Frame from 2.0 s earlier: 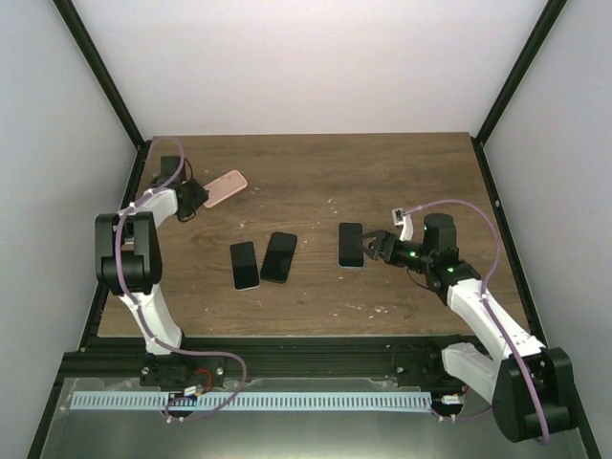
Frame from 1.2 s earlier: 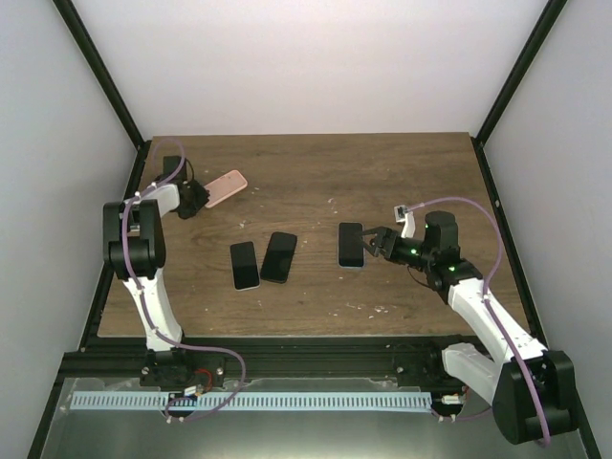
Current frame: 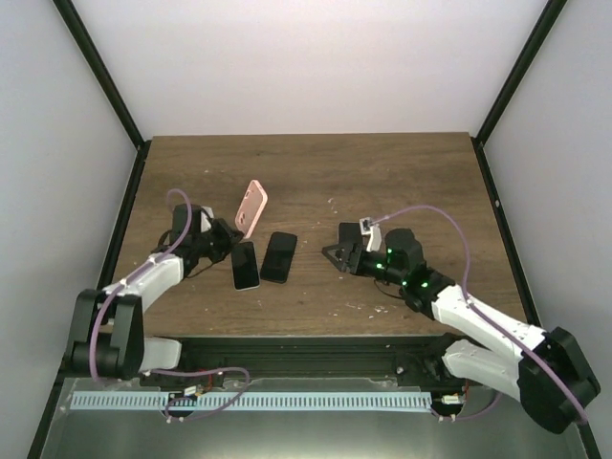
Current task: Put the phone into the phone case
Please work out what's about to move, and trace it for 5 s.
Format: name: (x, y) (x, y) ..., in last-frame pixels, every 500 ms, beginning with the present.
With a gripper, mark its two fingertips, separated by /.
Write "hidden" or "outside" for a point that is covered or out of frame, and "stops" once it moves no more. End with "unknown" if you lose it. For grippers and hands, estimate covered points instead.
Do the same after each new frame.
pink phone case: (251, 209) (272, 222) (270, 229) (270, 228) (274, 247) (282, 271) (293, 290) (292, 291) (301, 290) (320, 292) (318, 292)
robot's left gripper: (242, 233)/(242, 233) (264, 246)/(264, 246) (263, 256)/(263, 256) (262, 253)/(262, 253) (257, 260)/(261, 253) (238, 257)/(253, 246) (227, 265)/(248, 254) (224, 264)/(249, 250) (226, 262)/(250, 251) (225, 258)/(253, 250) (229, 255)/(257, 250)
robot's right gripper: (323, 250)/(336, 253) (281, 233)/(298, 233) (262, 245)/(282, 243) (264, 240)/(273, 238) (270, 241)/(276, 240) (307, 267)/(312, 265) (299, 277)/(308, 270) (298, 285)/(304, 278) (310, 283)/(311, 282) (333, 292)/(335, 292) (325, 291)/(332, 292)

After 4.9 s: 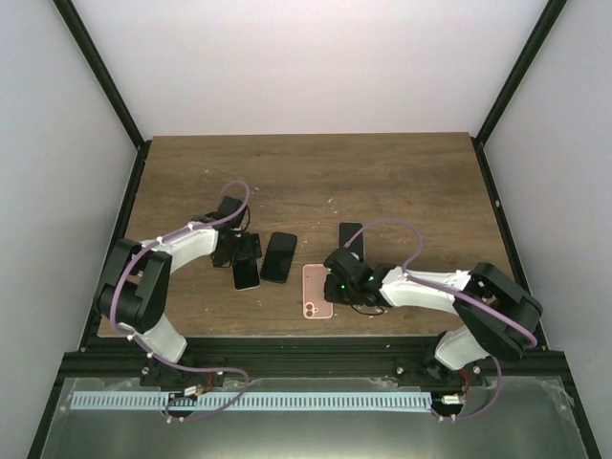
black phone with silver rim: (245, 265) (244, 266) (244, 268) (243, 271) (259, 275) (286, 277) (313, 279) (316, 280) (315, 281) (314, 283) (313, 286)
robot's left gripper: (229, 258)/(257, 252) (227, 255)/(255, 251) (229, 261)/(256, 258) (231, 265)/(255, 262) (230, 266)/(255, 263) (258, 268)/(282, 264) (302, 274)/(325, 269) (309, 274)/(331, 268) (305, 276)/(328, 271) (304, 278)/(327, 274) (302, 281)/(326, 278)
robot's right gripper: (327, 292)/(332, 292) (318, 284)/(337, 286) (321, 279)/(349, 282) (325, 284)/(353, 286) (325, 287)/(351, 287) (329, 283)/(354, 284) (341, 281)/(364, 283) (343, 286)/(366, 288) stops

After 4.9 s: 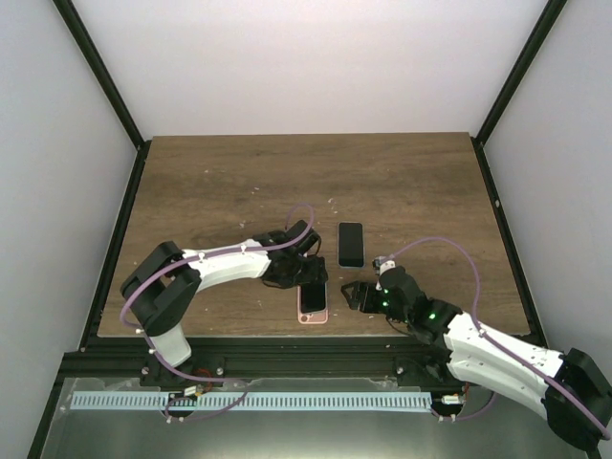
black phone with silver rim: (313, 286) (312, 289) (312, 291) (313, 293) (314, 295) (314, 295) (312, 295) (311, 295) (308, 296) stops
robot's left gripper: (302, 281)/(326, 277) (304, 282)/(328, 278) (301, 286)/(325, 283) (298, 286)/(326, 283) (300, 278)/(325, 273) (285, 289)/(304, 284) (290, 294)/(304, 291) stops
robot's right gripper: (343, 288)/(364, 290) (343, 289)/(364, 291) (342, 288)/(364, 291) (341, 289)/(363, 291) (342, 290)/(357, 291) (333, 295)/(343, 296) (324, 292)/(333, 293) (321, 294)/(327, 294) (316, 297)/(321, 297) stops

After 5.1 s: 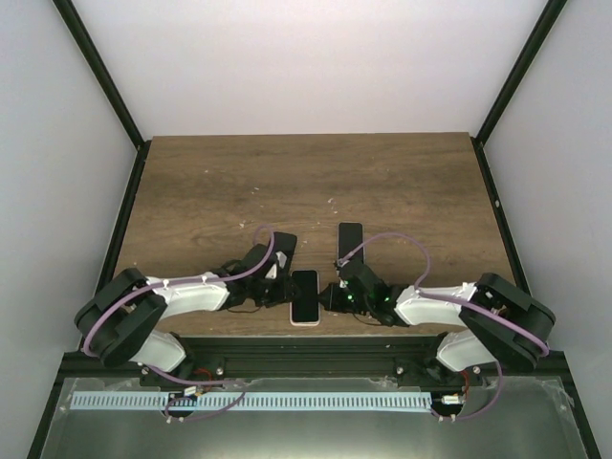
pink phone case: (304, 298) (304, 298) (303, 298) (300, 298) (296, 298) (294, 298) (292, 298) (293, 301) (293, 300) (296, 292) (298, 283)
black phone with silver rim: (305, 296) (305, 296) (304, 297) (301, 297) (296, 297) (293, 297) (291, 298) (292, 300) (292, 299) (295, 292) (298, 283)
robot's left gripper: (292, 296)/(302, 293) (288, 291)/(299, 287) (285, 302)/(294, 298) (287, 303)/(294, 300) (284, 304)/(293, 299) (282, 304)/(292, 299) (280, 305)/(290, 301) (281, 307)/(290, 302) (282, 306)/(292, 302) (283, 305)/(293, 300) (277, 278)/(289, 274)
robot's right gripper: (318, 298)/(319, 298) (313, 295)/(327, 296) (304, 295)/(320, 297) (300, 293)/(315, 297) (297, 289)/(308, 295) (295, 286)/(304, 292) (295, 291)/(302, 295) (297, 305)/(300, 307) (293, 302)/(301, 305) (300, 302)/(302, 303) (305, 284)/(307, 283)

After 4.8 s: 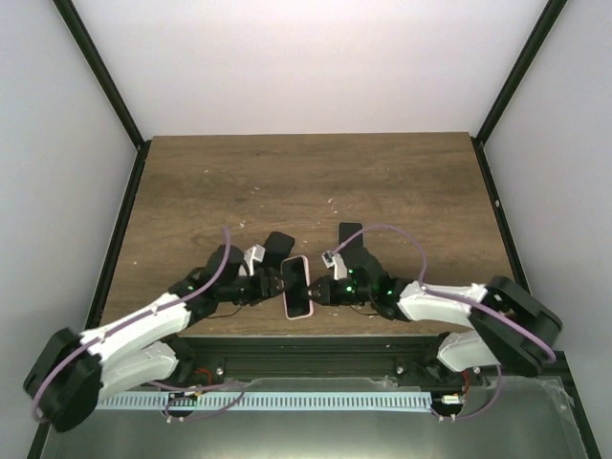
pink phone case: (297, 288) (299, 276) (299, 284) (298, 294) (300, 297) (302, 290) (303, 282) (305, 284) (304, 290) (307, 288) (313, 267)
black phone with silver rim: (296, 287) (299, 276) (299, 284) (298, 294) (300, 297) (302, 290) (303, 282) (305, 284) (304, 290) (307, 288) (313, 267)
robot's left gripper: (278, 290)/(292, 284) (282, 270)/(287, 270) (290, 272)/(290, 273) (291, 282)/(290, 283) (293, 288)/(293, 289) (296, 282)/(296, 283) (294, 268)/(295, 269) (291, 257)/(294, 258) (290, 255)/(291, 255) (281, 251)/(292, 256) (259, 252)/(282, 263)
robot's right gripper: (302, 293)/(304, 294) (309, 284)/(310, 283) (309, 289)/(309, 288) (312, 284)/(313, 278) (310, 270)/(313, 267) (312, 267)/(316, 264) (309, 284)/(311, 282) (312, 292)/(313, 291) (312, 297)/(313, 296) (313, 294)/(314, 293) (318, 271)/(321, 271)

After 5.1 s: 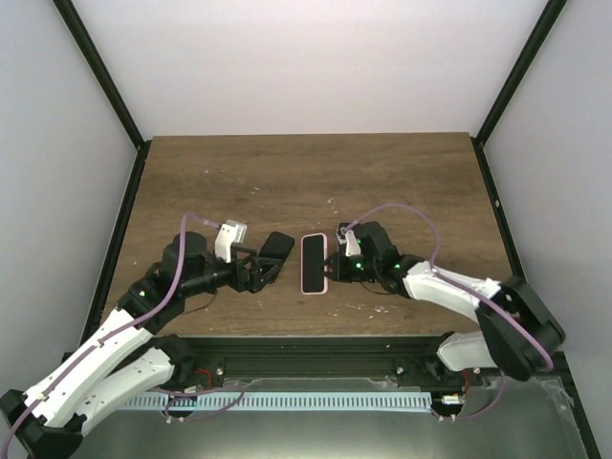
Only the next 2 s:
robot's left gripper: (257, 253)/(281, 263) (252, 257)/(277, 268) (244, 257)/(272, 265) (229, 254)/(260, 256) (205, 227)/(236, 228)
robot's right gripper: (318, 268)/(321, 269) (314, 262)/(316, 263) (312, 256)/(323, 261) (317, 242)/(343, 248) (352, 235)/(381, 236)

